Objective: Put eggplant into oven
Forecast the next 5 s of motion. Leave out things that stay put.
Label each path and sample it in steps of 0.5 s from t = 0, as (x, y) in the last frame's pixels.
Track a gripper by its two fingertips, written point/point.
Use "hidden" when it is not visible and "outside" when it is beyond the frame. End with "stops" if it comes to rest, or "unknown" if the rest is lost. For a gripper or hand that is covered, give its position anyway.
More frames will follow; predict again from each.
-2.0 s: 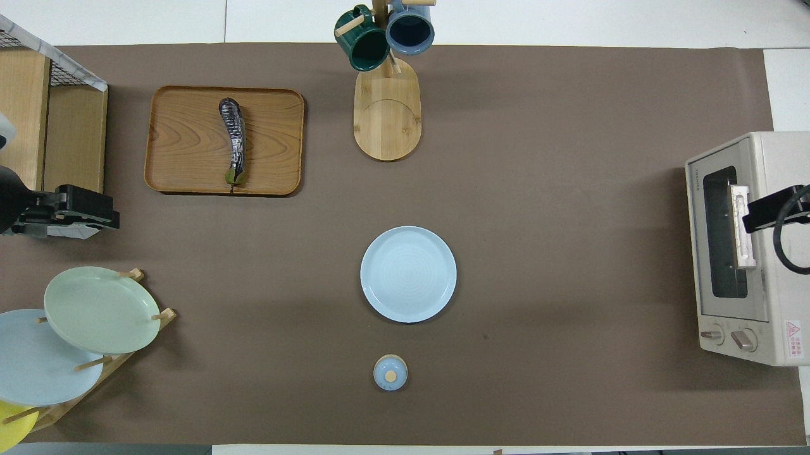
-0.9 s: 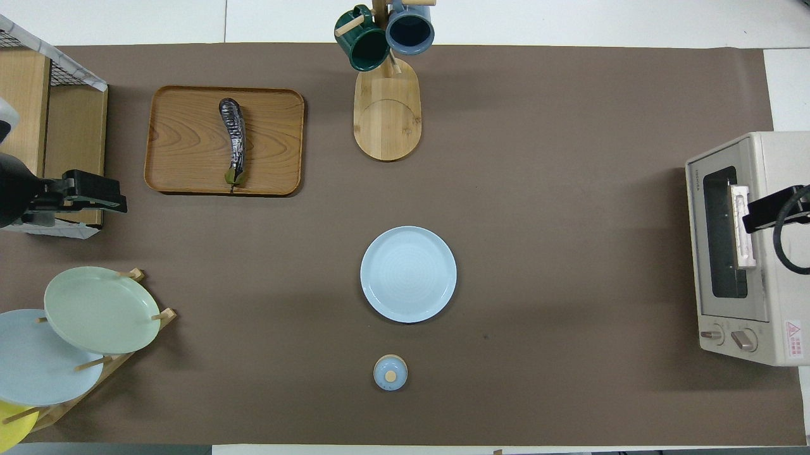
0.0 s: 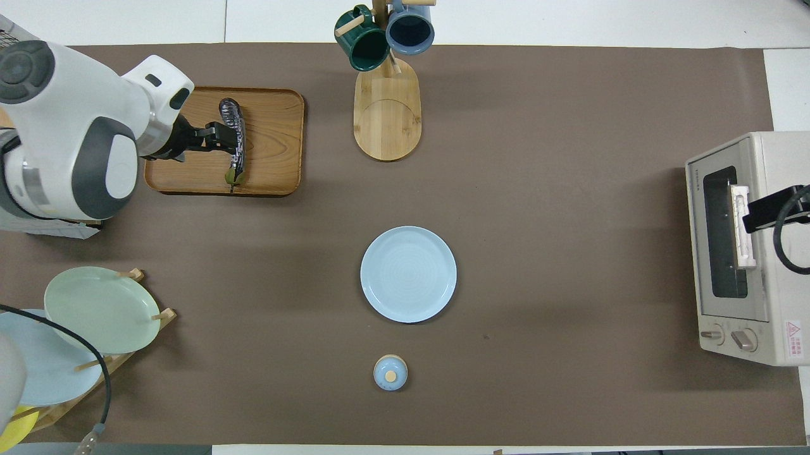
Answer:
dark purple eggplant: (235, 142) (235, 142) (235, 142) (234, 144) (241, 157) (314, 210) (385, 259) (415, 272) stops
oven door with glass window: (726, 231) (726, 231) (726, 231) (726, 231) (726, 231) (726, 231) (726, 231) (726, 231) (726, 231) (723, 231) (684, 233)
robot's left gripper: (236, 144)/(189, 150) (250, 146)/(210, 145) (247, 146)/(221, 145) (239, 146)/(227, 145) (239, 158)/(227, 159) (351, 226)/(337, 228) (413, 272)/(401, 273) (419, 266)/(388, 269) (353, 221)/(301, 226) (185, 176)/(127, 182) (116, 191)/(52, 196)
robot's right gripper: outside/(752, 223) outside/(752, 223) outside/(752, 223) outside/(752, 223) outside/(752, 223) outside/(752, 223) (808, 210)/(749, 222) (763, 226)/(762, 226) (735, 242)/(734, 242) (732, 242)/(732, 242) (647, 240)/(646, 241)

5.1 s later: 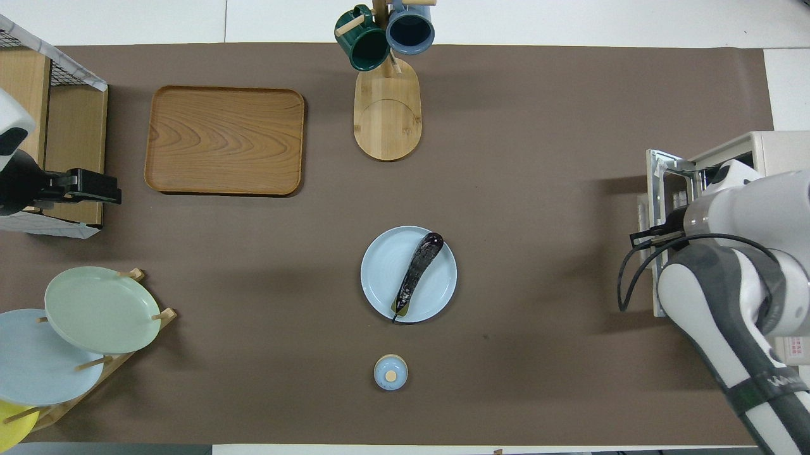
dark purple eggplant: (418, 272) (418, 272) (418, 272) (418, 272) hidden (418, 271) (426, 268) (441, 264) (491, 240) hidden hidden
light blue plate: (408, 274) (408, 274) (408, 274) (408, 274) (408, 274) (409, 274) (419, 271) (433, 267) (486, 244) hidden (724, 230)
oven door with glass window: (677, 234) (662, 236) stops
robot's left gripper: (111, 195)/(45, 200) (101, 211)/(31, 215) (97, 200)/(26, 204) (128, 203)/(60, 203) (137, 202)/(71, 203) (136, 202)/(70, 203) stops
robot's right gripper: (635, 240)/(635, 240) (611, 242)/(610, 242) (580, 238)/(580, 239) (448, 231)/(447, 231) (359, 242)/(342, 246) (362, 263)/(345, 268) (371, 271)/(354, 275) (373, 279)/(372, 280) (488, 226)/(486, 227) (668, 228)/(666, 229) (674, 243)/(669, 244)

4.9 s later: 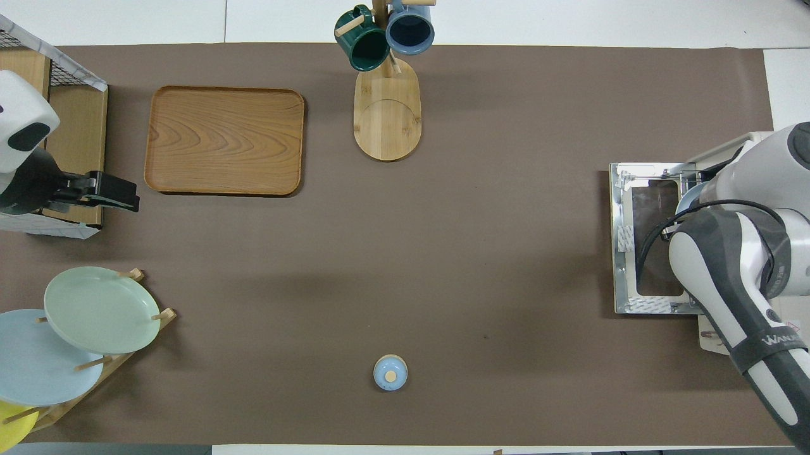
light blue plate: (725, 230) (727, 231) (742, 233) (742, 233) (745, 233) (761, 233) stops
oven door with glass window: (658, 238) (658, 238) (658, 238) (659, 237) (672, 236) (717, 232) (726, 231) stops
robot's right gripper: (675, 242)/(673, 242) (635, 219)/(622, 221) (581, 225)/(580, 225) (604, 231)/(604, 231) (625, 225)/(624, 225) (750, 218)/(749, 218) (792, 201)/(754, 211) (797, 208)/(729, 223) outside/(742, 228) outside/(751, 224) outside/(753, 225)

